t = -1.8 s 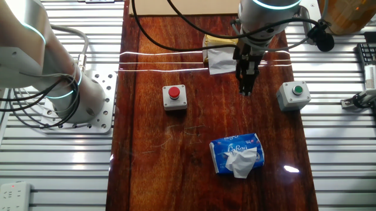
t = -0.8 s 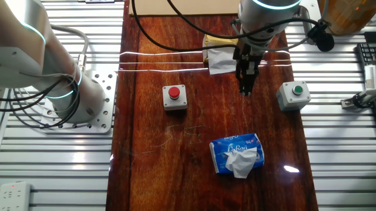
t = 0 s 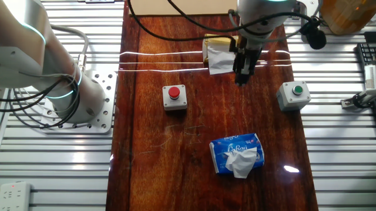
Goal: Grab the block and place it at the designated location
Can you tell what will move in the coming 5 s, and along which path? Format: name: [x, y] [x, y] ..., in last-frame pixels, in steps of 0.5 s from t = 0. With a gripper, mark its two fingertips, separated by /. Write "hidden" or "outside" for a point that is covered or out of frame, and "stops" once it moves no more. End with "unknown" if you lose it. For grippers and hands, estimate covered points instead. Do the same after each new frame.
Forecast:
gripper: [240, 64]/[238, 84] [239, 72]/[239, 76] [239, 76]/[239, 76] [234, 99]/[234, 99] [238, 135]/[238, 135] [239, 171]/[239, 171] [254, 180]/[254, 180] [256, 180]/[256, 180] [260, 181]/[260, 181] stops

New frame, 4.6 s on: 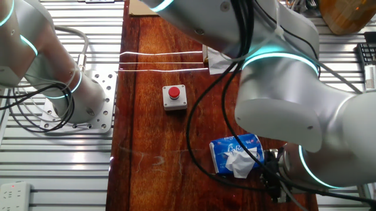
gripper: [263, 181]/[263, 181] [263, 181]/[263, 181] [262, 181]/[262, 181] [262, 181]/[262, 181] [260, 182]/[260, 182] [256, 202]/[256, 202] outside outside outside outside outside

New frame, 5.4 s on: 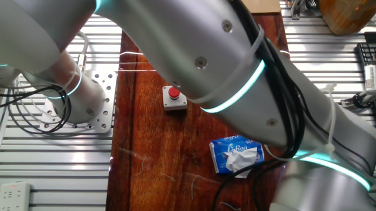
gripper: outside outside outside outside [284, 209]/outside [284, 210]/outside [283, 209]/outside outside stops

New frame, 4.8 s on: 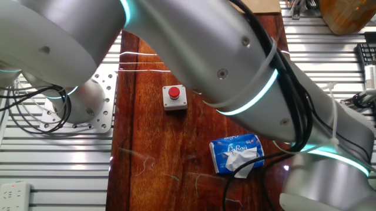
wooden block: hidden hidden hidden [257, 203] [247, 168] [258, 156] [270, 144] [281, 129] [291, 108] [300, 86] [302, 80]
gripper: outside outside outside [258, 188]/[256, 210] [251, 160]/[248, 181] [254, 158]/[251, 179] [274, 139]/[271, 159] [287, 119]/[285, 139] [298, 94]/[296, 113] [304, 75]/[303, 93] [306, 72]/[304, 90]

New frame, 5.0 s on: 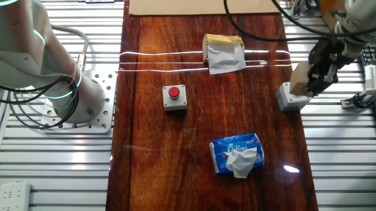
wooden block: [302, 80] [301, 81] [299, 85] [300, 86] [299, 86] [299, 87] [299, 87] [299, 87] [299, 87] [296, 85] [284, 76]
gripper: [306, 72]/[304, 90] [305, 73]/[304, 92] [303, 78]/[303, 97] [303, 78]/[303, 97] [301, 78]/[304, 97] [300, 77]/[307, 97] [298, 78]/[307, 96] [299, 78]/[308, 96] [299, 78]/[307, 96] [294, 76]/[303, 95] [284, 63]/[291, 81]

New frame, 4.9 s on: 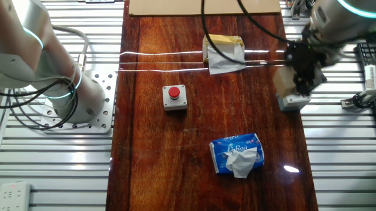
wooden block: [286, 81] [279, 54] [273, 26] [269, 3] [273, 0] stops
gripper: [284, 69]/[292, 88] [276, 40]/[282, 56] [267, 14]/[271, 29] outside/[271, 5] outside/[272, 1] outside outside/[272, 1] outside/[272, 1] stops

